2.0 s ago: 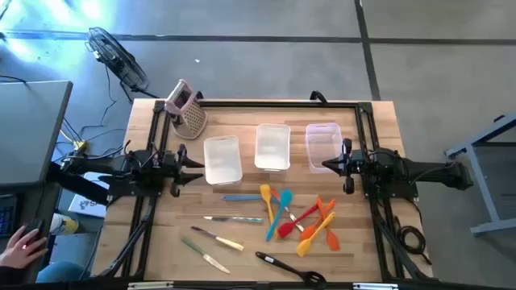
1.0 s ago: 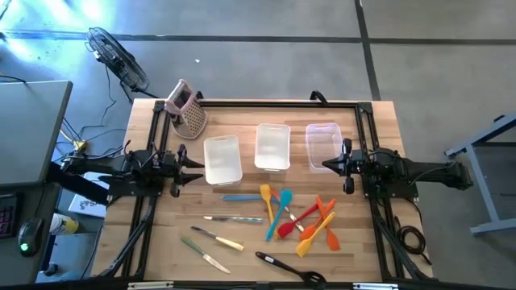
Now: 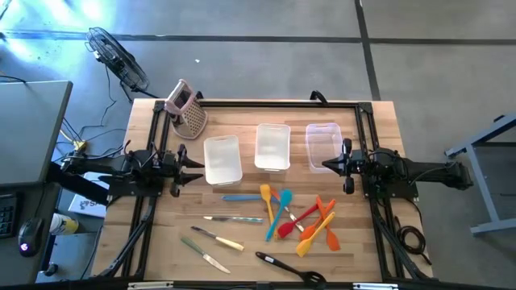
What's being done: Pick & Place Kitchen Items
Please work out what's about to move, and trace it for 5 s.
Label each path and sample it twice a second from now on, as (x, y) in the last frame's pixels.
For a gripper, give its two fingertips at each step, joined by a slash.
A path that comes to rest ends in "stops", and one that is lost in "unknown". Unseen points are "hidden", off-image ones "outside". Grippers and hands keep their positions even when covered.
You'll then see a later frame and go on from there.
robot's left gripper: (205, 168)/(204, 176) (204, 167)/(203, 175) (204, 167)/(202, 174) (201, 150)/(203, 157) (203, 154)/(203, 162) (202, 149)/(204, 155) (203, 145)/(204, 151) (203, 144)/(204, 151) (225, 176)/(222, 186) (215, 205)/(212, 214) (197, 233)/(194, 242)

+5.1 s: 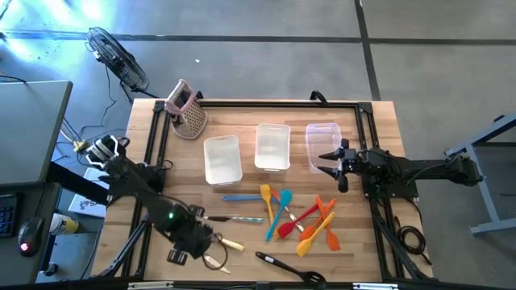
green-handled knife: (205, 255) (205, 255) (205, 255) (205, 255) (206, 254) (210, 250) (211, 245) (223, 241) (235, 215) (246, 172) (258, 150)
robot's left gripper: (196, 236)/(192, 245) (190, 242)/(186, 251) (192, 243)/(189, 252) (189, 238)/(186, 247) (190, 239)/(187, 248) (187, 239)/(186, 242) (191, 243)/(191, 246) (199, 255)/(198, 259) (216, 215)/(217, 219) (222, 179)/(223, 182) (234, 160)/(235, 163)

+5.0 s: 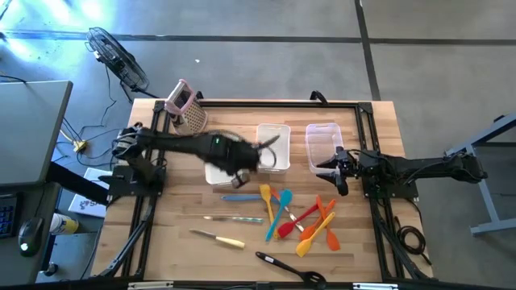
green-handled knife: (258, 150) (276, 145) (285, 144) (281, 147) (276, 150) hidden hidden hidden (272, 153) stops
robot's left gripper: (234, 160)/(235, 163) (264, 158)/(265, 161) (271, 154)/(272, 156) (264, 157)/(266, 158) (261, 158)/(267, 163) (264, 153)/(270, 159) (266, 159)/(269, 168) (260, 187)/(262, 197) (245, 184)/(248, 194) (240, 202)/(242, 212) (241, 200)/(244, 210)
robot's right gripper: (316, 175)/(317, 167) (316, 173)/(317, 165) (316, 176)/(316, 167) (317, 178)/(317, 169) (317, 179)/(317, 169) (317, 179)/(317, 170) (317, 179)/(317, 170) (317, 184)/(315, 174) (320, 182)/(319, 172) (317, 197)/(315, 188) (312, 217)/(307, 209)

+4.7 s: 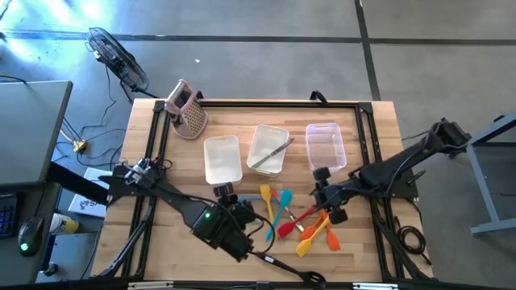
red silicone spoon: (297, 222) (297, 222) (297, 222) (297, 221) (298, 220) (297, 216) (295, 213) (293, 204) (293, 190) (306, 162) (326, 128)
robot's left gripper: (240, 201)/(243, 212) (242, 200)/(246, 210) (246, 204)/(249, 215) (249, 204)/(252, 215) (249, 204)/(253, 215) (249, 204)/(253, 214) (249, 204)/(252, 214) (249, 203)/(253, 214) (250, 200)/(254, 211) (247, 199)/(250, 210) (246, 191)/(248, 201)
robot's right gripper: (313, 207)/(310, 198) (308, 220)/(303, 212) (308, 220)/(304, 212) (306, 219)/(304, 215) (304, 215)/(303, 214) (302, 211)/(301, 210) (299, 212)/(299, 210) (297, 205)/(296, 204) (294, 188)/(294, 187) (310, 162)/(310, 161) (331, 128)/(332, 127)

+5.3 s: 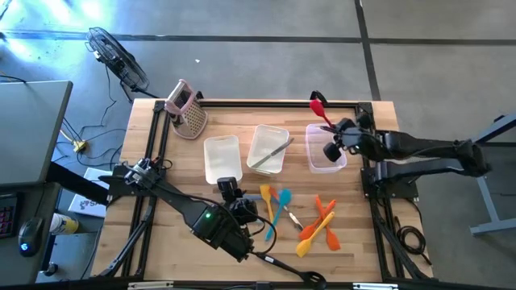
red silicone spoon: (326, 120) (322, 127) (321, 137) (323, 141) (323, 142) (322, 140) (322, 141) (322, 145) stops
robot's left gripper: (246, 191)/(248, 201) (245, 192)/(248, 202) (245, 192)/(248, 203) (245, 193)/(247, 203) (245, 192)/(248, 202) (245, 192)/(248, 203) (245, 193)/(247, 203) (245, 193)/(247, 204) (245, 193)/(247, 204) (245, 193)/(247, 204) (266, 222)/(263, 232)
robot's right gripper: (330, 128)/(331, 126) (325, 132)/(326, 131) (326, 142)/(327, 141) (329, 147)/(330, 146) (328, 148)/(329, 147) (324, 144)/(325, 143) (325, 147)/(326, 146) (325, 148)/(326, 147) (322, 153)/(326, 150) (319, 149)/(324, 145) (314, 166)/(314, 161)

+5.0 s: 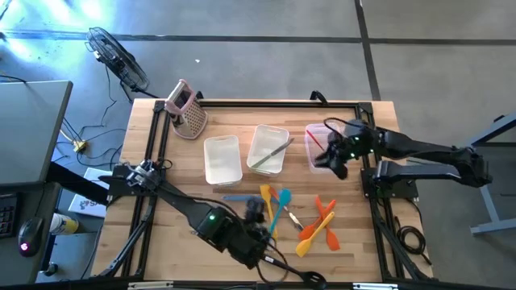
black slotted spoon: (293, 270) (293, 270) (293, 270) (293, 270) (293, 270) (293, 270) (293, 270) (292, 271) (292, 272) (294, 265) (297, 256)
robot's left gripper: (266, 222)/(263, 232) (282, 232)/(279, 243) (266, 210)/(266, 221) (250, 195)/(251, 206) (239, 200)/(235, 212) (217, 188)/(212, 200) (218, 193)/(213, 204) (225, 199)/(221, 210) (239, 214)/(235, 225) (233, 246)/(229, 257) (237, 255)/(233, 267)
robot's right gripper: (314, 166)/(314, 161) (333, 201)/(328, 195) (337, 225)/(330, 218) (307, 227)/(304, 219) (288, 246)/(286, 237) (273, 260)/(272, 251) (284, 272)/(284, 263) (292, 277)/(292, 269) (298, 278)/(297, 270) (297, 261)/(297, 259) (298, 257)/(299, 255)

